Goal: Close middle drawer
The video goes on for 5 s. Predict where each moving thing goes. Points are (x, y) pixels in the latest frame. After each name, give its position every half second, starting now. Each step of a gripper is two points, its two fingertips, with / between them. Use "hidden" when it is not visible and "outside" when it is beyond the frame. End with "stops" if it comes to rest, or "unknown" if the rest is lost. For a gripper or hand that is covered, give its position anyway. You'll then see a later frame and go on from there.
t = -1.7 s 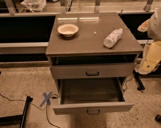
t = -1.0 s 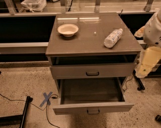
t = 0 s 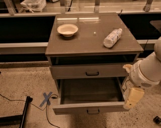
grey drawer with black handle: (92, 96) (92, 96) (92, 96) (92, 96) (92, 96) (92, 96) (92, 96) (92, 96) (92, 96) (92, 95) (92, 92)
gripper: (123, 66)/(126, 108) (124, 72)/(128, 110) (122, 78)/(128, 113) (119, 83)/(126, 116) (116, 83)/(124, 116) (110, 88)/(119, 118) (107, 92)/(117, 120) (105, 92)/(113, 118) (103, 94)/(109, 113) (104, 97)/(107, 107) (104, 94)/(105, 101)

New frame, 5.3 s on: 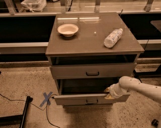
grey drawer with black handle: (91, 91) (91, 91) (91, 91) (91, 91) (91, 91) (91, 91) (91, 91) (91, 90) (91, 89) (91, 88) (91, 86)
gripper: (104, 91)/(105, 98) (103, 86)/(105, 99) (103, 79)/(109, 105) (105, 95)/(108, 110) (107, 104)/(108, 111) (106, 105)/(107, 109) (106, 106)/(106, 108) (105, 104)/(105, 105) (104, 101)/(104, 102) (102, 98)/(103, 99) (100, 94)/(101, 96)

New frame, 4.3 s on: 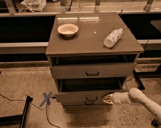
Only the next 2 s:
grey drawer with black handle: (91, 89) (91, 87) (90, 85) stops
gripper: (103, 99)/(103, 100) (101, 95)/(101, 97) (99, 92)/(99, 93) (98, 90)/(98, 92) (100, 92)/(100, 94)

